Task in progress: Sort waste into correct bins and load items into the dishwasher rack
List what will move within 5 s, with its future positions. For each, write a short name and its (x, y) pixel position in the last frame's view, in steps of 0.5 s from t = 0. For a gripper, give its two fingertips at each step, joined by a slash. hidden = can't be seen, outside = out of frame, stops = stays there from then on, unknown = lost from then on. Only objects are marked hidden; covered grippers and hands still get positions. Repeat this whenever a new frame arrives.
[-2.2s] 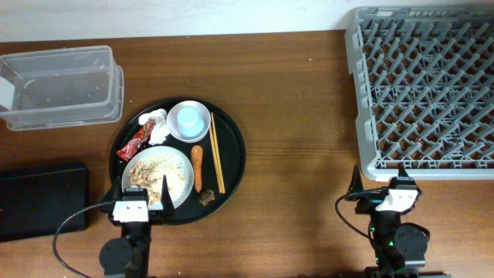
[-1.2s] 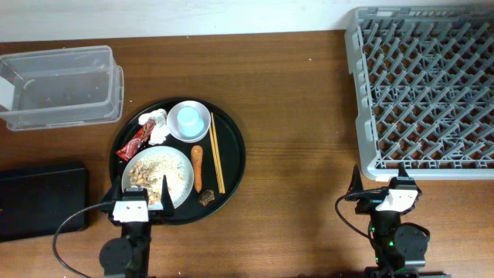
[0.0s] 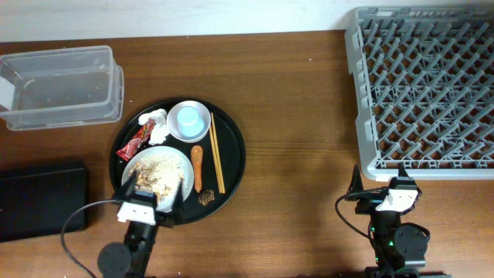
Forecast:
robot's left gripper: (140, 170)/(182, 179) (163, 167)/(202, 193) (159, 146)/(195, 157) (148, 174)/(187, 170) (160, 181)/(184, 179) (169, 190)/(191, 189) (174, 193)/(195, 193) (177, 191)/(195, 192) (177, 192)/(194, 193) (179, 193)/(195, 194) (185, 186)/(194, 187)

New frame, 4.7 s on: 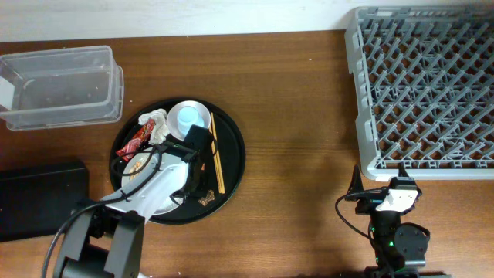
white plate: (157, 181) (157, 181) (155, 180) (152, 177) (145, 170) (128, 148) (75, 149) (39, 169) (30, 174) (26, 178) (29, 167)
rice and food scraps: (156, 181) (155, 180) (153, 179) (150, 176) (142, 169) (124, 148) (72, 150) (39, 176) (34, 186) (31, 201) (38, 205)
robot's left gripper: (182, 191)/(194, 192) (187, 183)/(196, 184) (192, 178)/(192, 178) (188, 175)/(188, 175) (181, 174)/(181, 174) (174, 145)/(174, 145) (113, 129)/(113, 129) (63, 138)/(63, 138) (44, 141)/(44, 141) (17, 147)/(17, 147) (7, 139)/(7, 139)

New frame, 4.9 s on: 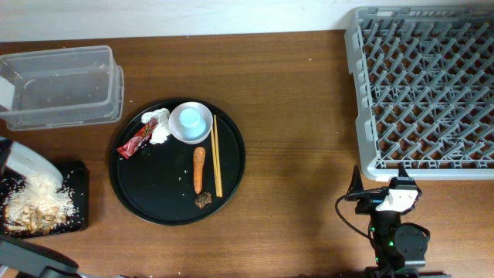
white plate: (29, 166) (28, 169) (23, 174) (18, 176) (27, 173) (48, 171) (89, 171) (141, 177) (147, 175) stops
robot's left gripper: (9, 142)/(9, 142) (10, 149)/(10, 149) (2, 154)/(2, 154) outside (1, 153)/(1, 153) (22, 154)/(22, 154) (116, 134)/(116, 134) (180, 166)/(180, 166) (181, 163)/(181, 163) (181, 167)/(184, 167) (179, 155)/(185, 154)

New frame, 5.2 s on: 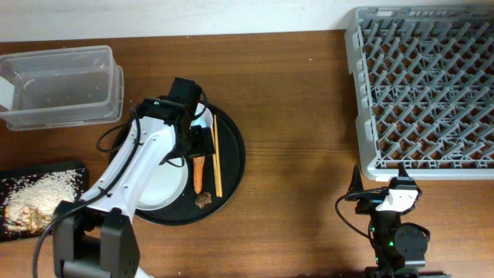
orange carrot: (198, 170) (198, 170) (198, 170) (198, 170) (198, 170) (199, 171) (199, 175) (178, 141) (65, 144) (24, 202) (22, 216)
robot's left gripper: (169, 157)/(206, 150) (189, 162)/(211, 159) (190, 169)/(211, 166) (192, 162)/(213, 160) (195, 167)/(213, 165) (196, 170)/(208, 169) (198, 172)/(204, 172) (191, 143)/(197, 142) (62, 142)/(67, 137) (25, 204)/(27, 198) (19, 217)/(23, 205)

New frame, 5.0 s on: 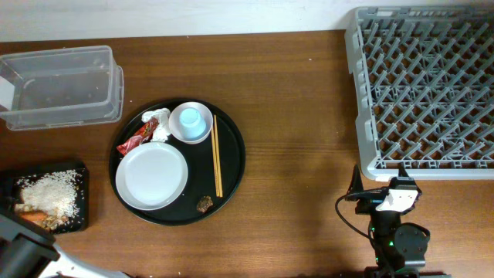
robot's left gripper: (19, 217)/(23, 205) (56, 169)/(60, 158) (173, 156)/(189, 151) (197, 205)/(216, 202) (192, 200)/(212, 197) (191, 204)/(211, 201) (194, 207)/(206, 205) (192, 206)/(211, 203) (192, 206)/(213, 203) (194, 207)/(211, 205) (196, 208)/(210, 206)

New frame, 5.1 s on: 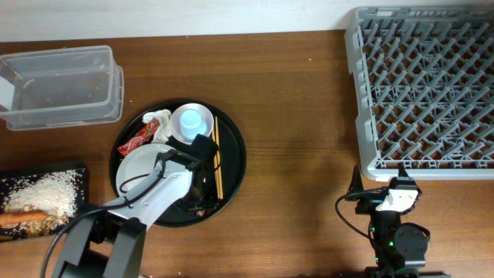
brown food lump: (199, 208) (197, 184) hidden hidden hidden (56, 192) hidden hidden (56, 192) (56, 192) hidden
robot's left gripper: (196, 208)/(210, 206) (198, 192)/(212, 190) (138, 155)/(151, 148) (56, 165)/(65, 152) (37, 196)/(45, 181) (40, 196)/(48, 179) (75, 138)/(85, 124) (161, 117)/(198, 112) (181, 128)/(203, 126) (123, 141)/(149, 131) (115, 152)/(147, 129)

